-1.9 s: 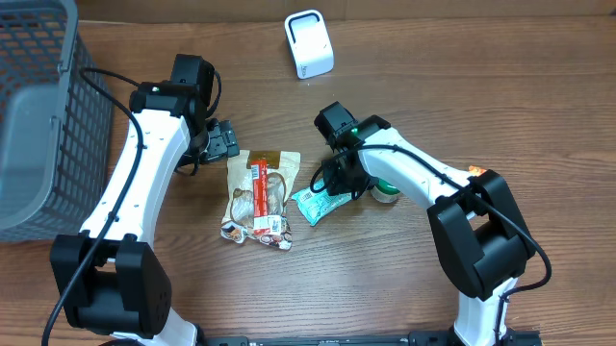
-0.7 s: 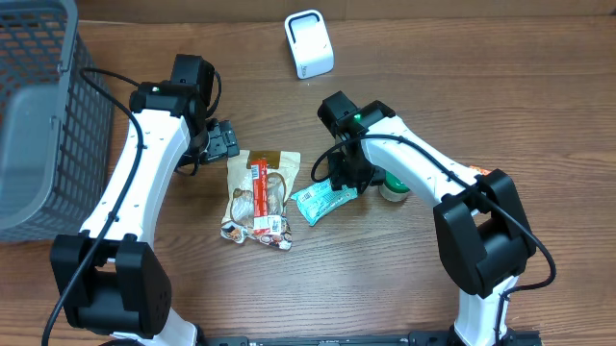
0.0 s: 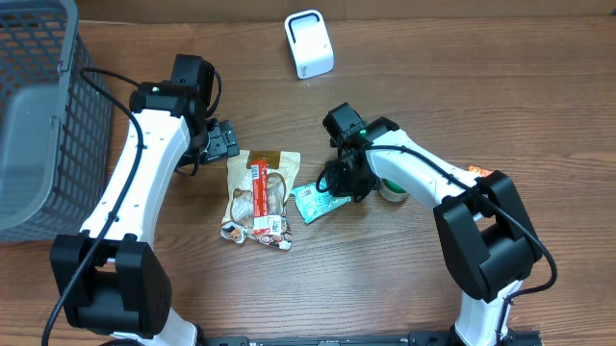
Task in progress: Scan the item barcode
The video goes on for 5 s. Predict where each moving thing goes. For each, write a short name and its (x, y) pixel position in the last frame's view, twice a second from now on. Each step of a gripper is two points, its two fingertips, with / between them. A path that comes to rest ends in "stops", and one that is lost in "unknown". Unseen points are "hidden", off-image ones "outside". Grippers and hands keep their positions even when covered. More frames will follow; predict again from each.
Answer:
teal packet: (321, 198) (315, 146) (311, 69) hidden (325, 18) (320, 24) (322, 17) hidden hidden (473, 167) (473, 190)
robot's right gripper: (340, 191)/(344, 191) (340, 146)/(340, 146) (338, 58)/(338, 58) outside (336, 13)/(336, 13) (323, 29)/(323, 29) (327, 27)/(327, 27) outside (448, 66)/(448, 66) (495, 155)/(495, 155) (474, 175)/(511, 191)

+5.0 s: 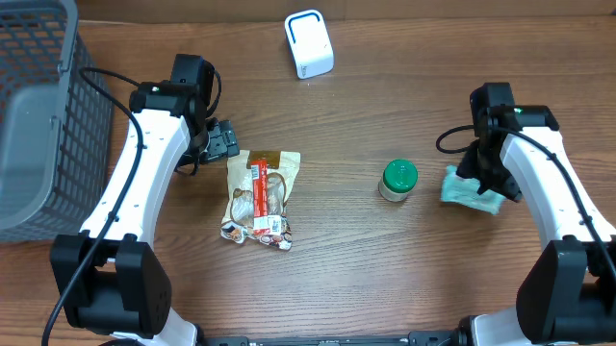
jar with green lid: (398, 181) (398, 181) (398, 181) (398, 181) (382, 182) (363, 183) stops
robot's right gripper: (474, 175)/(511, 191) (438, 133)/(479, 145) (384, 166)/(425, 166) (383, 178)/(421, 177) (373, 175)/(401, 176) (347, 178)/(382, 176) (348, 179)/(384, 173) (344, 183)/(380, 174) (344, 185)/(380, 175) (345, 192)/(379, 183) (352, 191)/(385, 183)

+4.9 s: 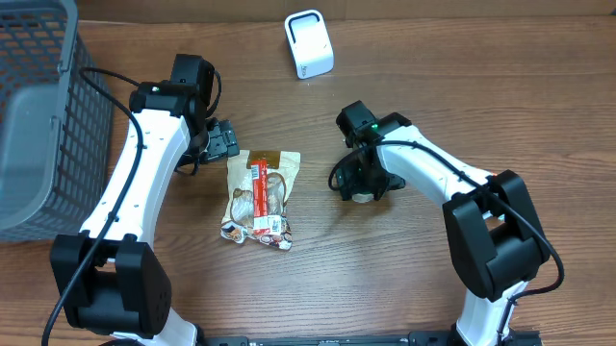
robot's right gripper: (349, 192)/(384, 183) (351, 192)/(391, 183) (346, 185)/(388, 176) (341, 174)/(382, 165) (341, 174)/(382, 165) (341, 174)/(382, 165) (341, 174)/(382, 165) (341, 175)/(382, 166) (350, 180)/(390, 171) (354, 188)/(387, 181) (356, 184)/(382, 179)

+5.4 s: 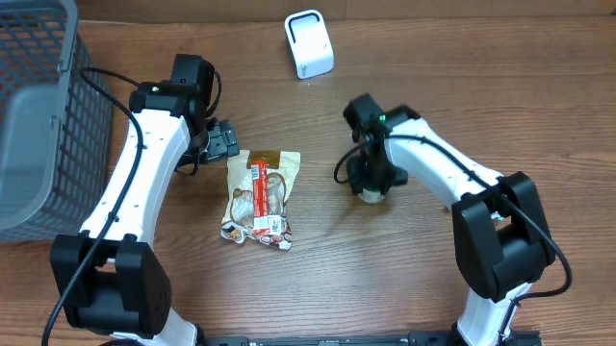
jar with green lid: (372, 184) hidden hidden hidden hidden (316, 6) (348, 32) (383, 60) (411, 91) (424, 128) (435, 160)
robot's right gripper: (359, 183)/(385, 177) (345, 85)/(379, 76) (310, 50)/(339, 43) outside outside outside/(327, 0) (302, 4)/(326, 6) (342, 3)/(371, 8) (389, 122)/(419, 127) (404, 160)/(432, 163) (416, 155)/(455, 163)

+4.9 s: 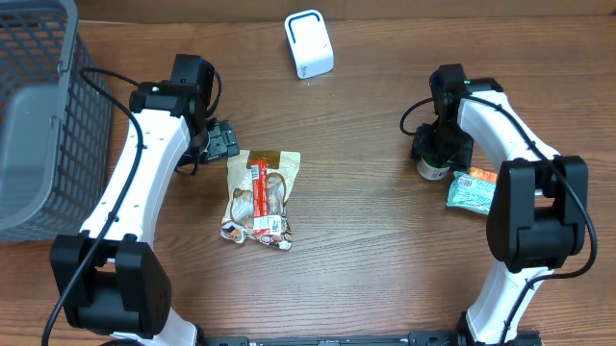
red stick packet: (260, 196) (260, 196) (260, 196) (260, 196) (260, 196) (260, 196) (261, 197) (261, 197) (264, 198) (269, 199) (274, 201)
robot's right gripper: (419, 157)/(451, 164) (422, 126)/(467, 136) (360, 134)/(375, 136) (290, 195)/(304, 193) (260, 208)/(274, 205) (260, 208)/(271, 207) (263, 212)/(273, 211) (263, 211)/(272, 211) (269, 214)/(270, 214) (277, 209)/(277, 209) (282, 211)/(282, 211)

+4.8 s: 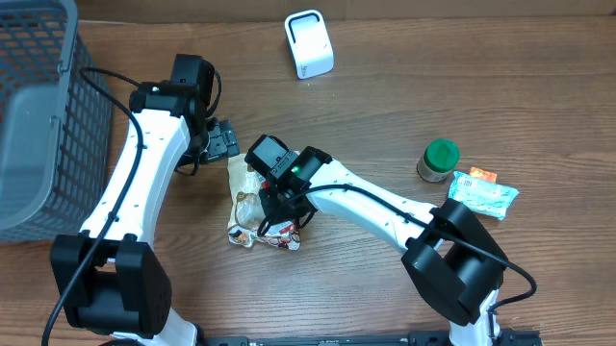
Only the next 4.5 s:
red stick packet: (273, 200) (274, 202) (272, 203) (274, 204) (279, 205) (309, 196) (310, 194) (297, 153) (321, 59) (336, 17)
robot's right gripper: (282, 211)/(282, 211) (282, 213)/(285, 212) (278, 216)/(292, 211) (282, 221)/(298, 216) (293, 221)/(293, 221) (330, 210)/(330, 210) (339, 213)/(339, 213) (330, 181)/(330, 181) (365, 91)/(365, 91) (359, 19)/(359, 19)

